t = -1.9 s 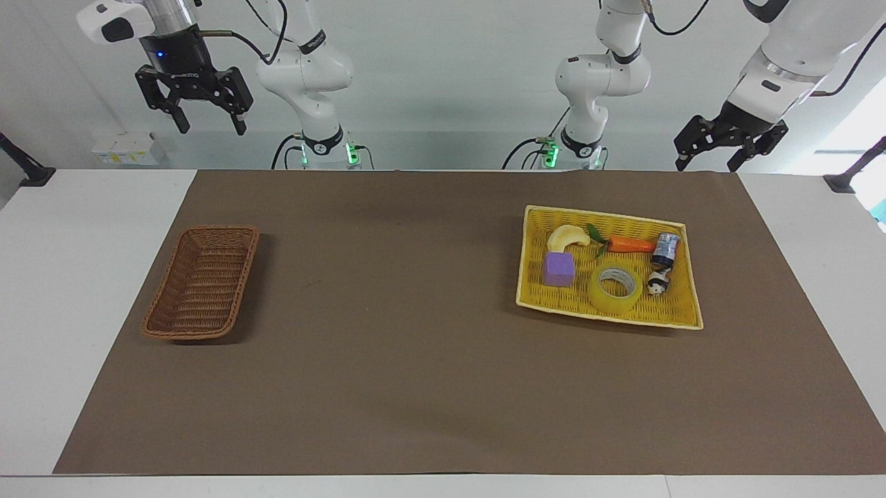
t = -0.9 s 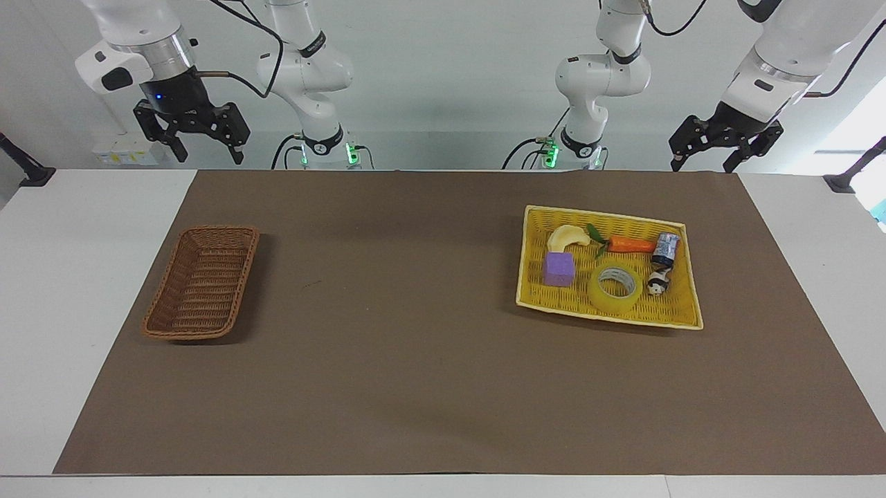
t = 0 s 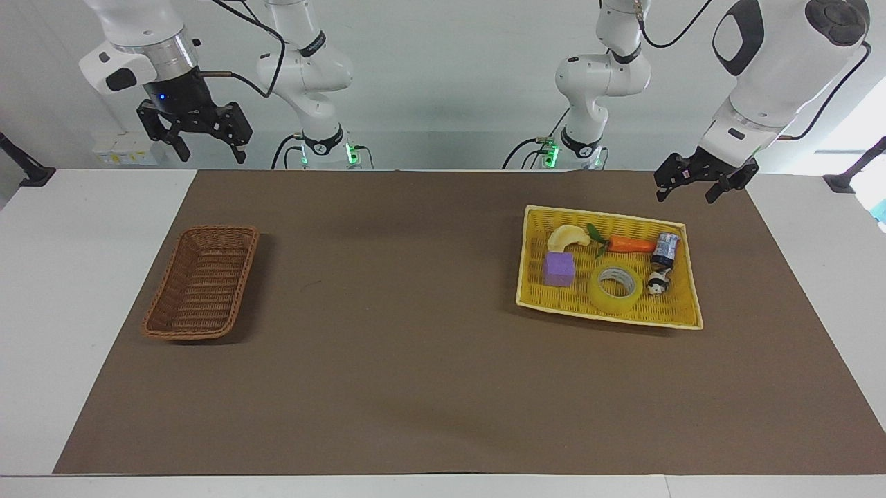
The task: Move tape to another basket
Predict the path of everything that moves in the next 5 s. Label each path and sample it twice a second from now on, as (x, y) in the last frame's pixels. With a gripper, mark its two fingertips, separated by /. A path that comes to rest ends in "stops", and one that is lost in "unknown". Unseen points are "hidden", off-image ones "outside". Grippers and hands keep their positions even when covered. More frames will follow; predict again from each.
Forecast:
yellow tape roll: (615, 288) (615, 288) (615, 288) (615, 288) (615, 288) (615, 288) (615, 283) (615, 277) (619, 273) (647, 212) (656, 189)
robot's left gripper: (661, 202)/(707, 203) (654, 218)/(698, 220) (642, 236)/(683, 237) (637, 254)/(676, 255) (633, 269)/(670, 269) (625, 276)/(661, 274) (618, 278)/(642, 276) (625, 280)/(634, 279) (642, 267)/(651, 267) (664, 216)/(675, 216) (672, 192)/(683, 192)

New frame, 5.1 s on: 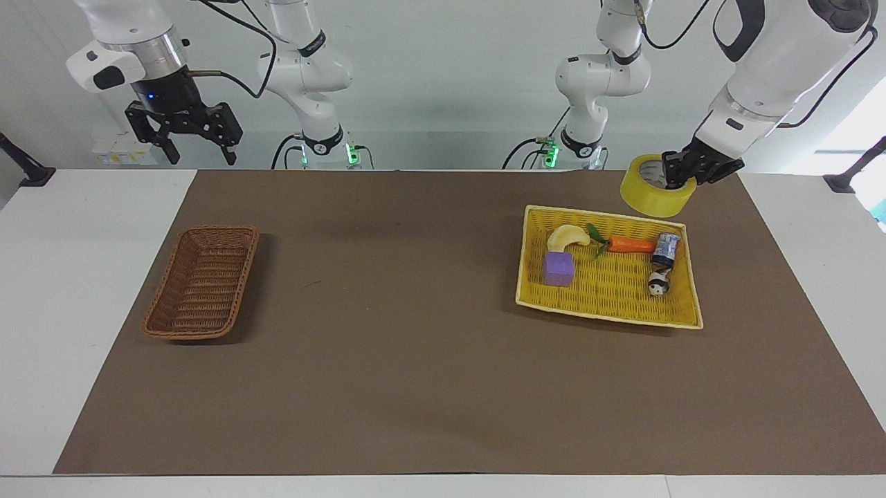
yellow tape roll: (656, 187) (639, 188) (541, 170) (473, 155) (443, 150) (396, 152) (380, 147) (370, 151) (362, 152) (351, 152) (334, 160)
robot's left gripper: (671, 193)/(682, 193) (630, 194)/(641, 193) (550, 178)/(560, 177) (474, 161)/(484, 161) (433, 161)/(442, 163) (405, 164)/(414, 167) (390, 158)/(399, 162) (380, 166)/(389, 170) (369, 163)/(378, 166) (362, 158)/(376, 163) (359, 138)/(394, 152)
robot's right gripper: (178, 160)/(230, 161) (178, 160)/(230, 161) (177, 160)/(230, 161) (203, 169)/(255, 166) (280, 184)/(322, 166) (329, 171)/(366, 153) (341, 170)/(374, 148) (336, 174)/(369, 149) (343, 171)/(364, 154) (340, 172)/(361, 156) (331, 177)/(352, 162)

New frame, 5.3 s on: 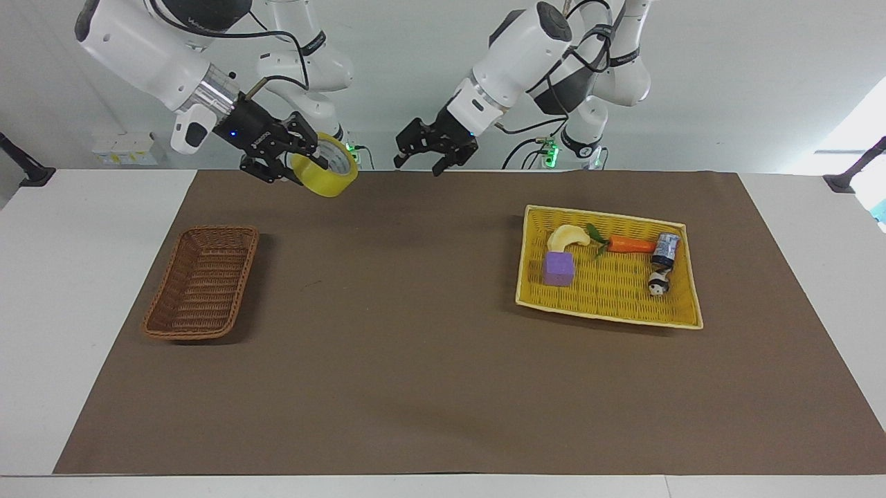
yellow tape roll: (325, 165) (273, 185) (239, 223) (215, 253) (204, 264) (205, 269) (202, 274) stops
robot's left gripper: (400, 165)/(434, 173) (485, 213)/(520, 217) (559, 220)/(601, 224) (639, 217)/(687, 222) (677, 187)/(724, 188) (677, 172)/(724, 173) (680, 164)/(727, 162) stops
robot's right gripper: (305, 182)/(325, 167) (246, 194)/(262, 183) (210, 248)/(221, 242) (188, 266)/(199, 258) (182, 275)/(194, 267) (180, 278)/(197, 268) (130, 310)/(163, 300) (124, 316)/(172, 308) (153, 300)/(203, 298) (184, 263)/(234, 267) (160, 192)/(212, 199)

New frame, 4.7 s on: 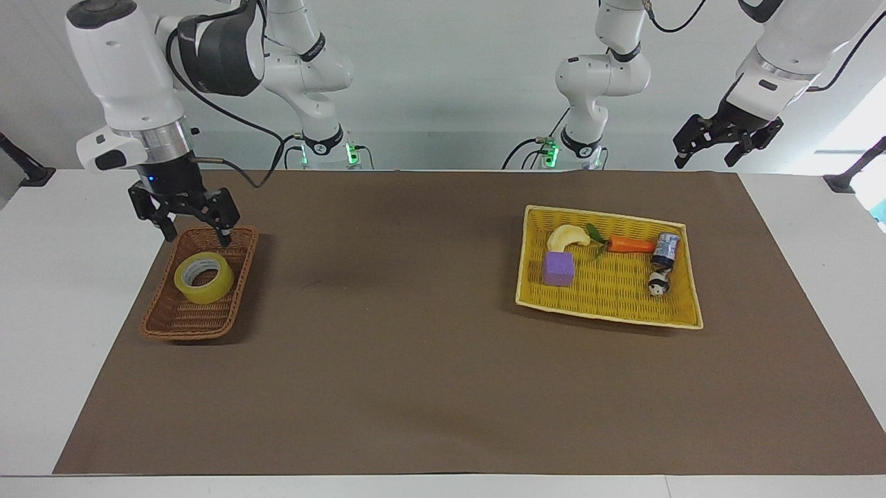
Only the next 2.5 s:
robot's right gripper: (176, 240)/(226, 246) (159, 169)/(211, 176) (170, 163)/(220, 170) (173, 161)/(223, 166) (180, 157)/(230, 162) (188, 148)/(238, 153)

